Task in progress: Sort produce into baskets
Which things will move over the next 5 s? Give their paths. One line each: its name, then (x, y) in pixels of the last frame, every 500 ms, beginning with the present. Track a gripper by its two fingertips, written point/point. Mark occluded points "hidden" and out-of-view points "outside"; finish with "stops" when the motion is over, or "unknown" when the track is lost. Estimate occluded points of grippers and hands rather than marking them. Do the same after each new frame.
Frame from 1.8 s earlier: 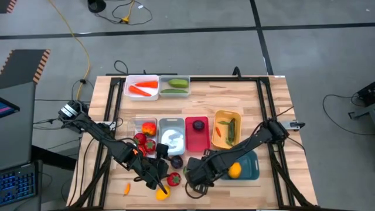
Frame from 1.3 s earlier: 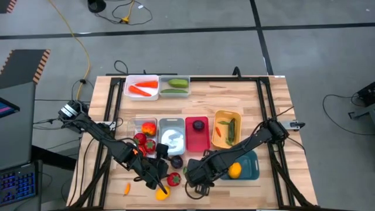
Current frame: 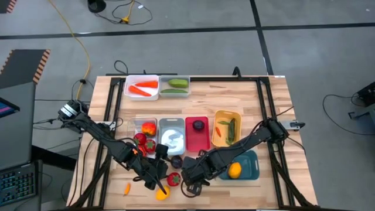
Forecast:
robot's right gripper: (192, 181)/(195, 171) (191, 178)/(194, 169) (190, 172)/(194, 163) (190, 173)/(194, 163) (196, 170)/(200, 161) (196, 174)/(200, 165) (194, 180)/(201, 166) (194, 184)/(200, 170) (196, 185)/(202, 171) (195, 185)/(201, 171) (197, 182)/(201, 172)

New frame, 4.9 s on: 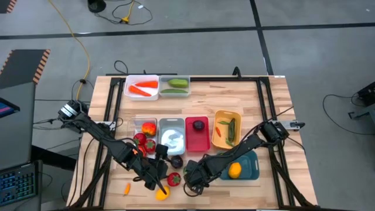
dark green avocado: hidden hidden (185, 169) hidden hidden hidden (168, 147) stops
robot's left gripper: (173, 163)/(169, 176) (174, 163)/(170, 175) (172, 163)/(168, 176) (158, 153)/(154, 167) (158, 152)/(154, 166) (157, 152)/(153, 165) (156, 152)/(153, 166) (140, 170)/(138, 181) (126, 186)/(129, 194) stops
robot's right gripper: (196, 183)/(201, 171) (195, 179)/(198, 172) (185, 172)/(187, 163) (173, 153)/(175, 145) (172, 145)/(175, 138) (172, 146)/(176, 137) (173, 144)/(177, 135) (177, 148)/(180, 139) (182, 144)/(185, 134) (189, 149)/(191, 138) (194, 156)/(195, 144)

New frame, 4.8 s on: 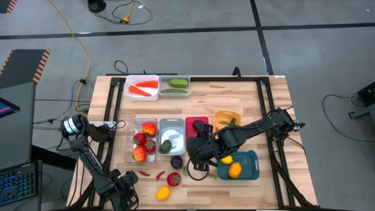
yellow-orange chili pepper: hidden hidden hidden hidden (161, 184) (192, 146) (210, 130) (218, 135) (221, 137) stops
robot's left gripper: (127, 187)/(130, 192) (126, 187)/(129, 191) (128, 189)/(128, 190) (135, 199)/(135, 200) (167, 174)/(167, 175) (201, 140)/(201, 141) (214, 131)/(214, 133) (226, 131)/(226, 136) (214, 128)/(214, 133) (183, 130)/(182, 136) (164, 136)/(165, 141)
robot's right gripper: (192, 153)/(194, 141) (196, 160)/(197, 148) (208, 149)/(211, 138) (209, 148)/(212, 137) (211, 144)/(214, 132) (227, 125)/(232, 115) (230, 125)/(235, 115) (228, 125)/(234, 116) (225, 136)/(229, 126) (211, 157)/(214, 147) (206, 177)/(208, 167)

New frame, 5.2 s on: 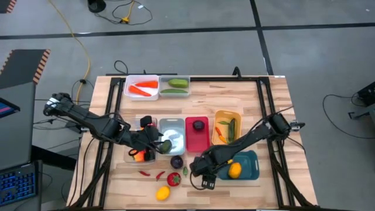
robot's right gripper: (208, 180)/(210, 170) (202, 183)/(202, 174) (205, 181)/(205, 173) (209, 178)/(208, 170) (207, 179)/(207, 171) (208, 179)/(208, 171) (209, 179)/(210, 172) (210, 180)/(211, 173) (205, 174)/(205, 173) (205, 174)/(205, 172) (210, 179)/(210, 172)

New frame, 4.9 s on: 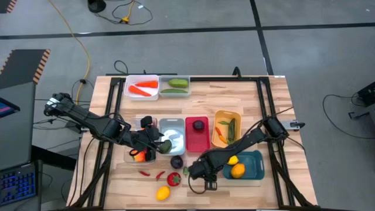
robot's left gripper: (164, 136)/(165, 142) (164, 136)/(165, 142) (164, 136)/(165, 142) (164, 136)/(165, 142) (164, 138)/(165, 144) (160, 153)/(159, 160) (152, 168)/(149, 177) (144, 184)/(143, 193) (146, 177)/(147, 185) (146, 169)/(146, 177) (145, 175)/(144, 181)
robot's right gripper: (210, 178)/(210, 171) (211, 179)/(211, 173) (211, 174)/(211, 173) (219, 153)/(219, 152) (221, 139)/(221, 137) (227, 134)/(227, 131) stops

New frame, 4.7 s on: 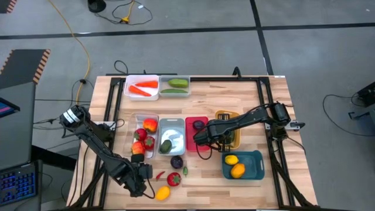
robot's left gripper: (145, 173)/(145, 181) (145, 176)/(145, 182) (150, 180)/(149, 186) (150, 178)/(148, 183) (148, 172)/(146, 177) (148, 171)/(145, 176) (148, 171)/(146, 176) (150, 172)/(147, 176) (147, 172)/(145, 177) (146, 175)/(146, 175) (148, 179)/(148, 179)

